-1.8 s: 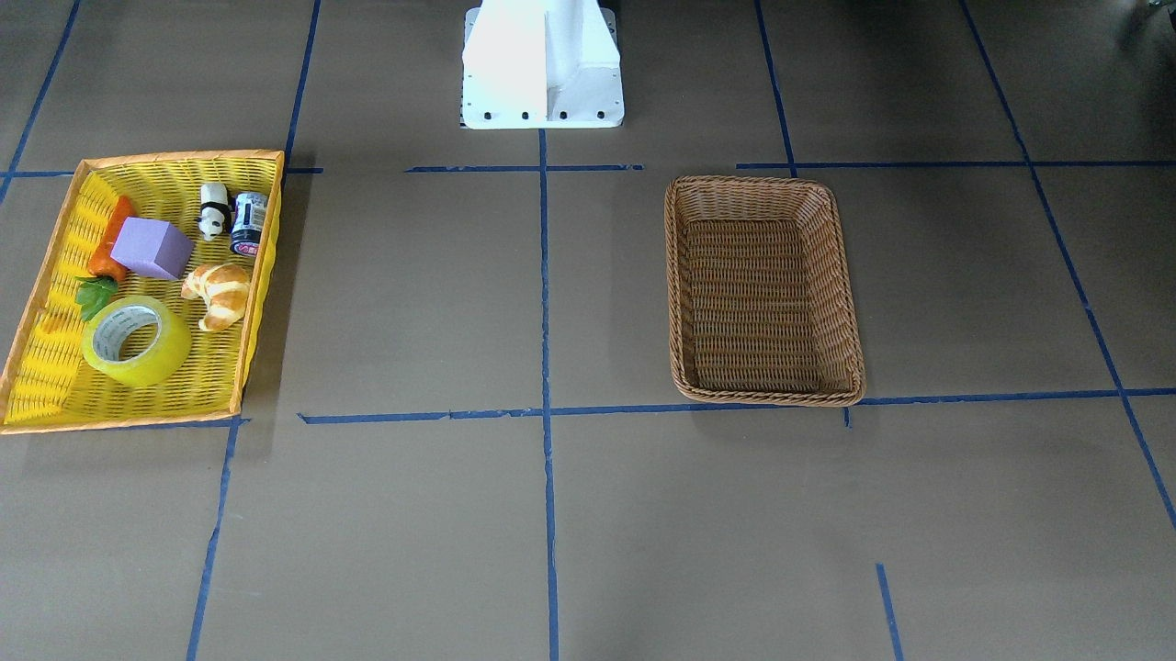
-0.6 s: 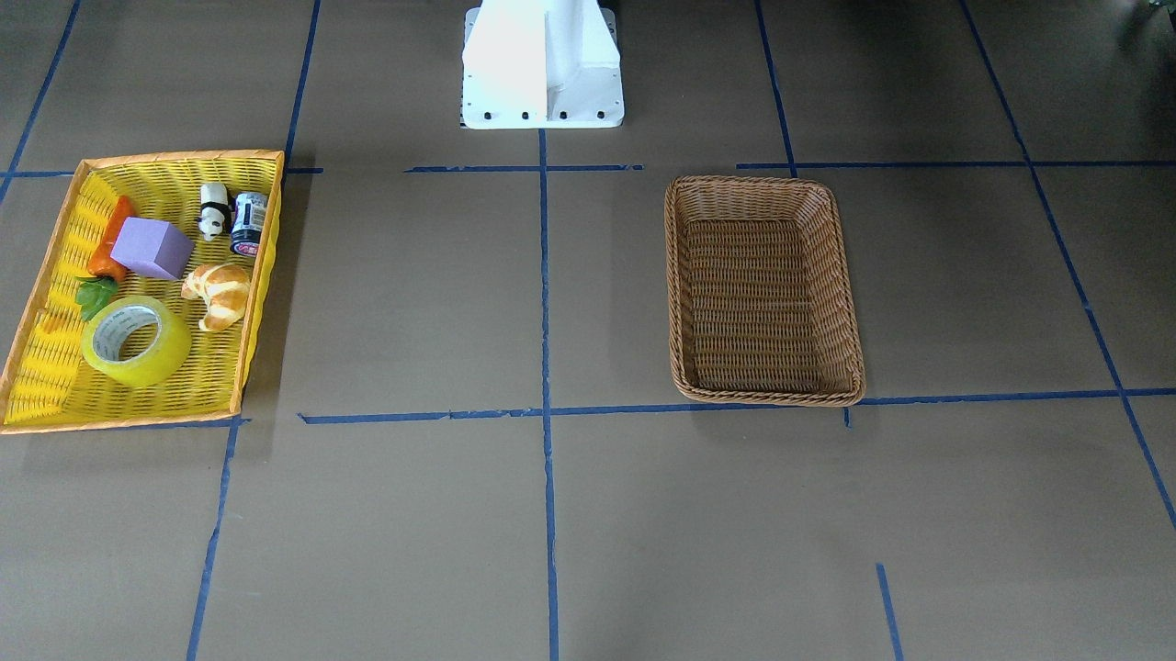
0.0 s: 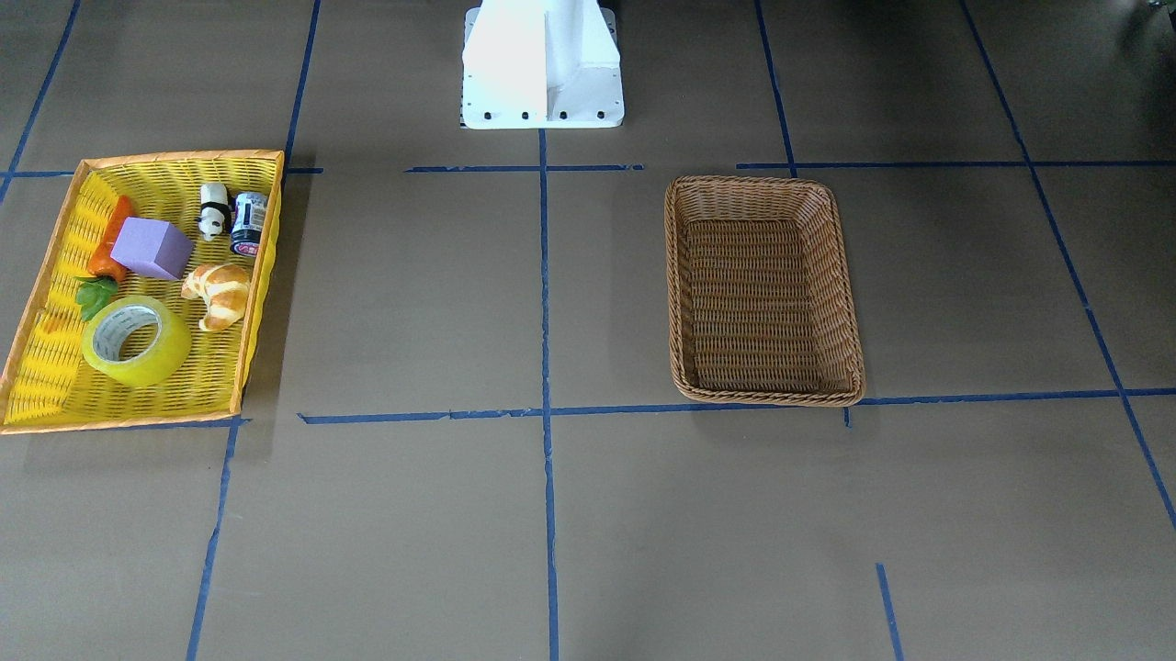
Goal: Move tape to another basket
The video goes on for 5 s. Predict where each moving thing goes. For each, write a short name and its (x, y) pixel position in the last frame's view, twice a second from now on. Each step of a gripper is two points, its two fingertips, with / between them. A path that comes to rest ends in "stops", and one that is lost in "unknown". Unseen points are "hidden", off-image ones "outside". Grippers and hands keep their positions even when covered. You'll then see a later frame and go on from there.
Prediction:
yellow tape roll: (136, 342) (136, 342) (136, 342) (136, 342) (136, 342) (136, 342) (136, 342) (139, 342) (154, 338) (190, 327) (268, 301)
robot's left gripper: outside outside outside outside outside outside outside outside outside outside outside/(1160, 234)
robot's right gripper: outside outside outside (30, 291)/outside (98, 327)/(27, 336) (127, 331)/(58, 340) (139, 341)/(71, 349) (130, 347)/(93, 351) (115, 348)/(101, 350) (125, 338)/(111, 340) (245, 314)/(235, 317)

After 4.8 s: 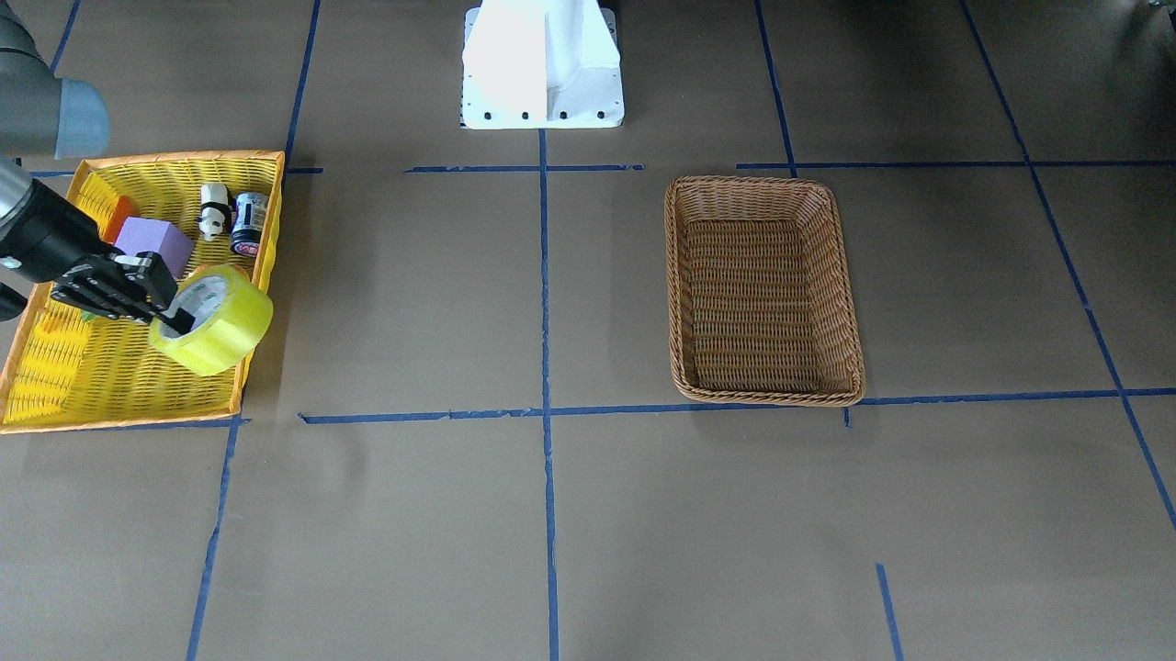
yellow tape roll: (213, 319) (367, 266) (457, 214) (501, 161) (536, 111) (551, 65) (557, 47) stops
robot's left gripper: outside (1114, 259)/(1057, 245) (946, 247)/(904, 230) (810, 198)/(789, 179) (659, 126)/(654, 106) (607, 90)/(601, 69) (585, 64)/(577, 43) (569, 48)/(560, 27) (561, 41)/(552, 20) stops
robot's right gripper: (190, 328)/(179, 330) (355, 279)/(346, 283) (462, 224)/(455, 229) (490, 186)/(484, 192) (525, 117)/(519, 125) (540, 71)/(534, 79) (543, 67)/(536, 76) (544, 66)/(538, 74) (546, 65)/(540, 73) (547, 64)/(541, 72) (551, 54)/(534, 77)

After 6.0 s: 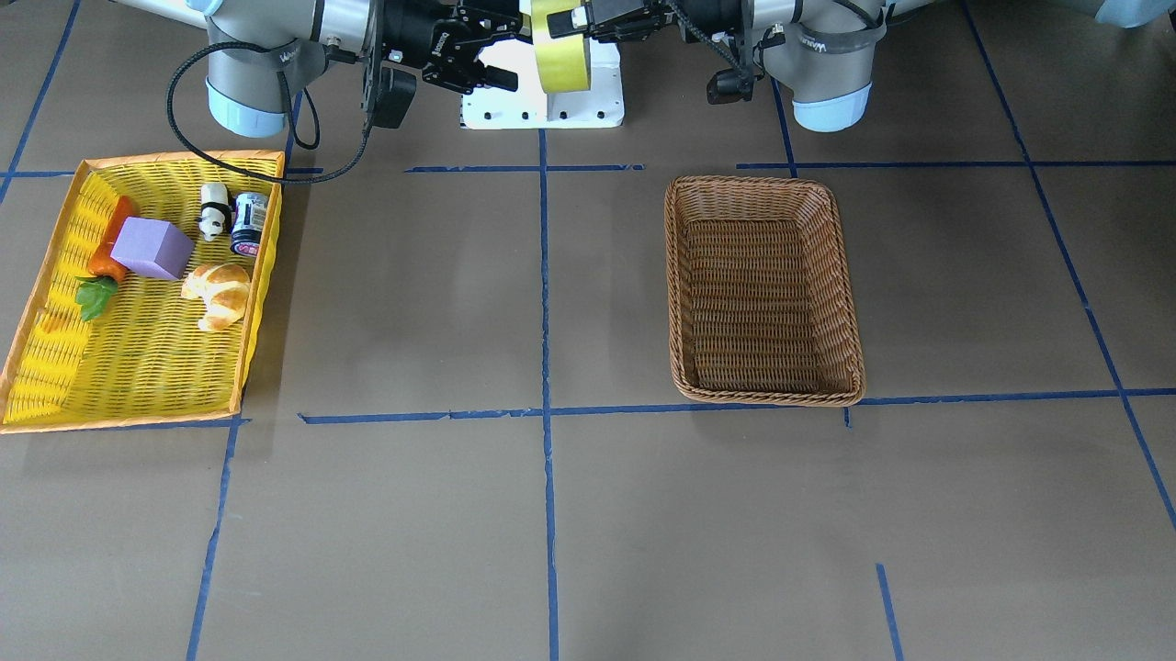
yellow tape roll: (560, 35) (610, 54) (654, 86) (684, 148) (714, 210) (740, 263) (748, 276) (756, 289) stops
robot's left gripper: (549, 31)/(546, 27) (575, 23)/(574, 17) (656, 90)/(655, 86) (686, 167)/(682, 166) (702, 222)/(694, 222) (712, 262)/(701, 262) (718, 276)/(706, 276) (737, 284)/(723, 284) (762, 275)/(711, 274) (812, 231)/(743, 225) (935, 230)/(861, 218)
robot's right gripper: (549, 39)/(519, 81) (547, 33)/(517, 76) (540, 40)/(510, 83) (492, 98)/(462, 138) (427, 207)/(380, 235) (357, 276)/(291, 296) (258, 279)/(179, 300) (198, 279)/(115, 300) (167, 276)/(82, 298) (67, 266)/outside outside

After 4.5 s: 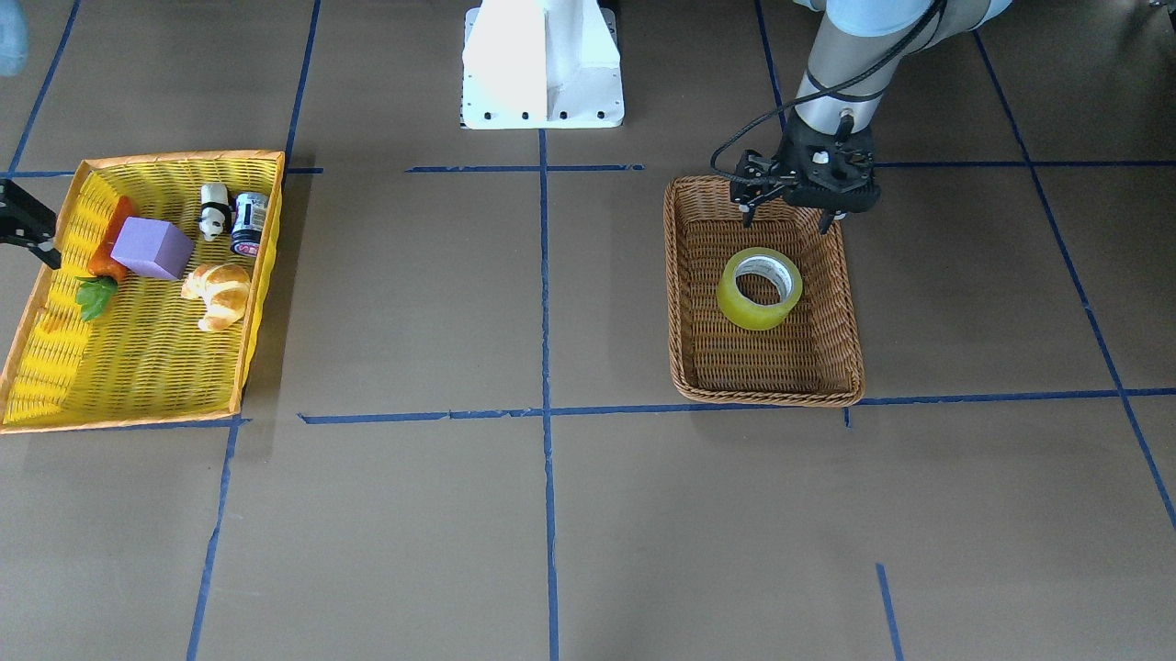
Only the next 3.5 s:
robot's left gripper: (818, 229)/(749, 222) (946, 231)/(872, 218) (1112, 259)/(1037, 244) outside outside outside outside outside
robot's right gripper: (55, 265)/outside outside outside outside outside outside stops

